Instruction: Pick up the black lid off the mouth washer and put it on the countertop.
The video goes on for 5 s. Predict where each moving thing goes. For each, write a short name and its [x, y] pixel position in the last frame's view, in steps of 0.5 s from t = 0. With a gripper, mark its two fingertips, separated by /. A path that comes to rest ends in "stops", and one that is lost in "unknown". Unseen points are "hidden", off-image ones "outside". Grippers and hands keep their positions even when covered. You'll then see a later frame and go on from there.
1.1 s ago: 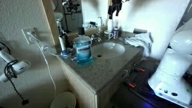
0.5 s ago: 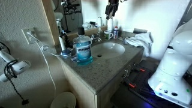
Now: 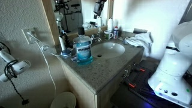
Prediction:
black bottle lid: [81, 31] [81, 31] [81, 31] [81, 31] [81, 31] [81, 31] [82, 31] [81, 29] [79, 22] [80, 17] [90, 21]
gripper: [98, 16]/[95, 19] [85, 19]/[84, 21] [83, 20]/[84, 21] [80, 22]/[82, 22] [80, 24]/[82, 25] [81, 27]/[83, 29] [81, 28]/[82, 30] [80, 27]/[81, 28] [79, 19]/[79, 20] [78, 14]/[78, 15] [91, 17]/[91, 17]

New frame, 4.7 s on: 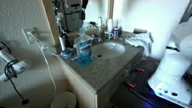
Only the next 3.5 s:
black bottle lid: [82, 16] [96, 25] [97, 35] [98, 45] [98, 54] [98, 57] [99, 61] [100, 63]
gripper: [82, 13]/[82, 14] [97, 23]/[97, 24] [101, 37]/[101, 39] [99, 45]/[99, 47] [98, 51]/[98, 54] [98, 54]/[99, 56] [98, 53]/[98, 57] [96, 48]/[96, 53]

